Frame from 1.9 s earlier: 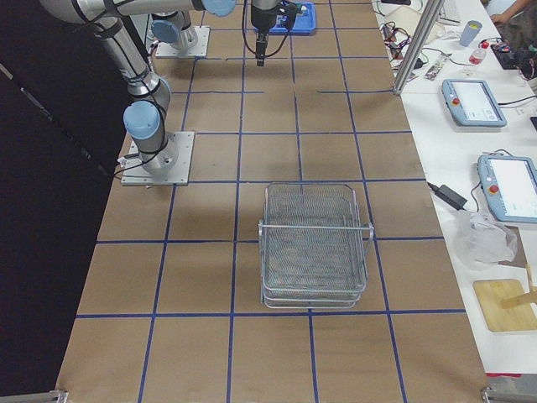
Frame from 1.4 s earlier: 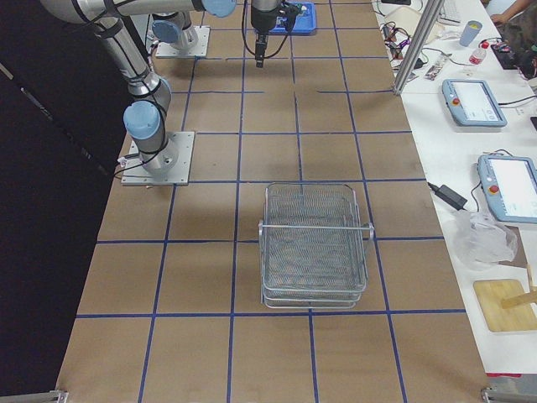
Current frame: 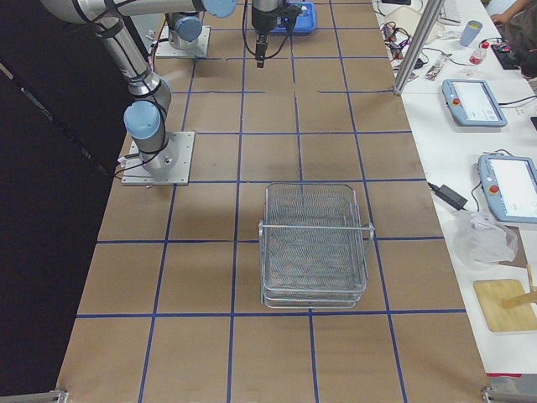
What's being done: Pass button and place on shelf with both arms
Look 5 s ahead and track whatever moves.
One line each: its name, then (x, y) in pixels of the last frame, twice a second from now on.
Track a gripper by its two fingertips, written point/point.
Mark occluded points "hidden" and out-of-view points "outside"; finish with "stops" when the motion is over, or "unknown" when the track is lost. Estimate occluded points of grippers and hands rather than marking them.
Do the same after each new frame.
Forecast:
black robot gripper: (260, 68)/(260, 64) (260, 71)/(260, 65) (261, 73)/(260, 67) (262, 74)/(261, 67) (264, 74)/(262, 67) (270, 75)/(268, 68) (281, 77)/(277, 70) (289, 65)/(283, 61) (295, 51)/(289, 49) (293, 44)/(285, 42) (290, 37)/(280, 36)

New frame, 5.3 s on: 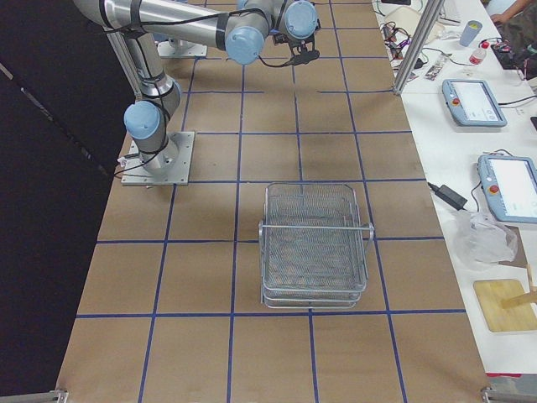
red push button: hidden hidden hidden hidden hidden hidden hidden hidden hidden (296, 138) (307, 179)
black robot gripper: (288, 34)/(278, 33) (289, 33)/(279, 32) (289, 32)/(279, 31) (288, 33)/(278, 32) (287, 33)/(278, 32) (286, 33)/(279, 32) (285, 35)/(280, 34) (285, 53)/(280, 51) (291, 99)/(285, 96) (298, 144)/(293, 140) (308, 187)/(305, 182)

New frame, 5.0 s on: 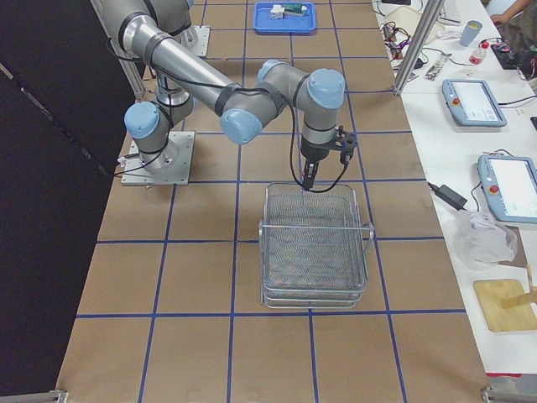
red push button: (307, 180) (310, 186) (312, 189) stops
black robot gripper: (308, 187)/(305, 182) (310, 194)/(308, 189) (311, 198)/(310, 192) (308, 193)/(307, 185) (291, 153)/(290, 145) (274, 113)/(274, 106) (264, 86)/(264, 79) (265, 76)/(265, 70) stops

